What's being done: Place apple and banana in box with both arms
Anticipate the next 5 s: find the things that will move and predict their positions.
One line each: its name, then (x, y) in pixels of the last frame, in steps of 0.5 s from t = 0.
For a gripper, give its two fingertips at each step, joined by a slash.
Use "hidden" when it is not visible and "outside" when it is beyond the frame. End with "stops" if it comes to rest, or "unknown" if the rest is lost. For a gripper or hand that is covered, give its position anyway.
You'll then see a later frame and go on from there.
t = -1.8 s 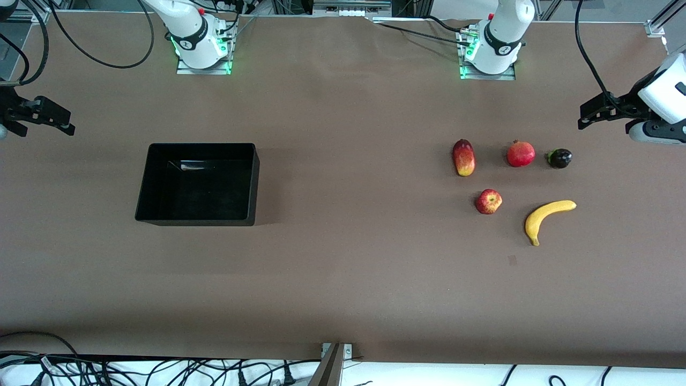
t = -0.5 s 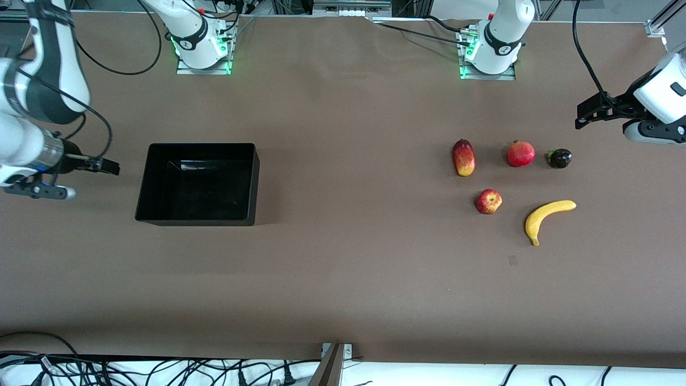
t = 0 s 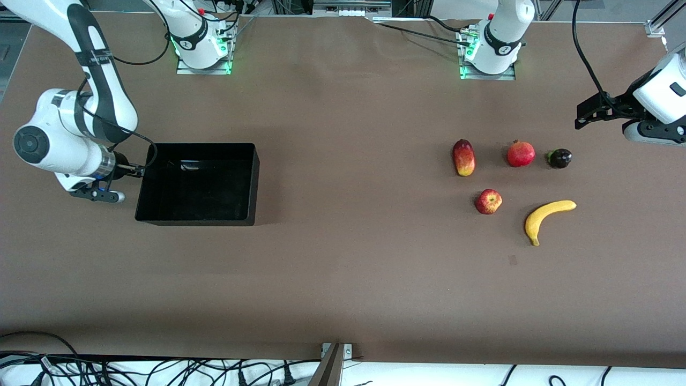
black box: (198, 184) (197, 183) (242, 195) (302, 197) (371, 183) (389, 168) stops
robot's left gripper: (577, 125)/(621, 130) (577, 125)/(620, 130) (577, 125)/(620, 130) (577, 125)/(620, 130) (577, 125)/(620, 130) (576, 128)/(619, 133) (572, 138)/(613, 142) (544, 173)/(581, 178) (511, 189)/(544, 197) (490, 191)/(518, 202) (473, 192)/(499, 203)
robot's right gripper: (126, 171)/(153, 176) (149, 179)/(157, 181) (170, 194)/(171, 195) (265, 181)/(267, 181) (321, 175)/(322, 175) (337, 164)/(341, 163) (281, 154)/(308, 155) (122, 171)/(160, 175) (60, 181)/(98, 183) (85, 159)/(123, 156) (29, 136)/(75, 132)

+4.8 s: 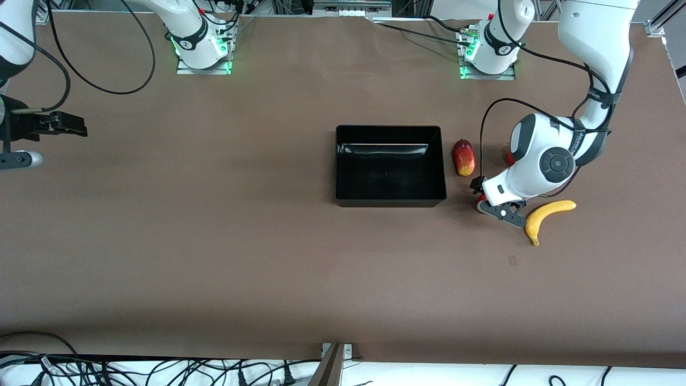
red-yellow apple: (489, 202) hidden hidden hidden (424, 173) hidden hidden hidden (350, 155) stops
robot's left gripper: (475, 192)/(502, 204) (471, 193)/(497, 205) (472, 195)/(493, 205) (468, 196)/(487, 207) (400, 157)/(419, 167) (356, 149)/(373, 156) (346, 153)/(363, 159) (341, 152)/(367, 162) (400, 166)/(430, 175) (481, 181)/(508, 196) (516, 193)/(539, 213)
robot's right gripper: (39, 136)/(83, 132) (26, 140)/(72, 135) (17, 127)/(61, 126) (29, 126)/(73, 124) (35, 129)/(78, 128) stops

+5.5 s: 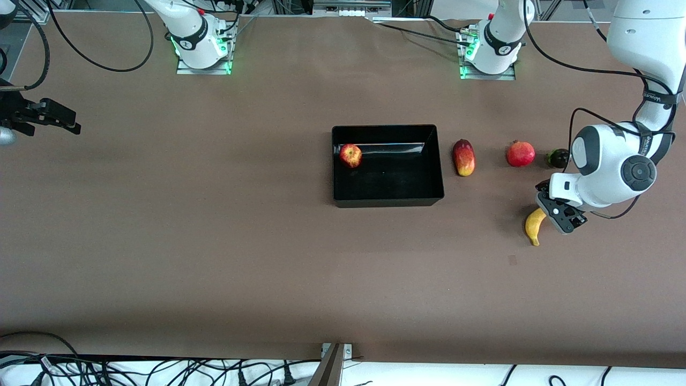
yellow banana: (547, 218) (545, 216) (538, 213) (479, 192) (418, 162) (406, 154) (404, 158) (402, 163) stops
robot's left gripper: (537, 198)/(556, 222) (530, 196)/(546, 218) (535, 205)/(541, 214) (472, 186)/(478, 196) (403, 143)/(409, 152) (398, 145)/(404, 153) (394, 153)/(400, 161) (393, 154)/(400, 163) (389, 153)/(407, 174) (439, 158)/(465, 181) (508, 139)/(543, 155)
robot's right gripper: (35, 132)/(77, 130) (35, 132)/(77, 130) (36, 130)/(78, 128) (37, 129)/(78, 128) (37, 129)/(78, 129) (37, 130)/(78, 130) (37, 133)/(78, 133) (33, 138)/(74, 139) (30, 147)/(71, 148) stops

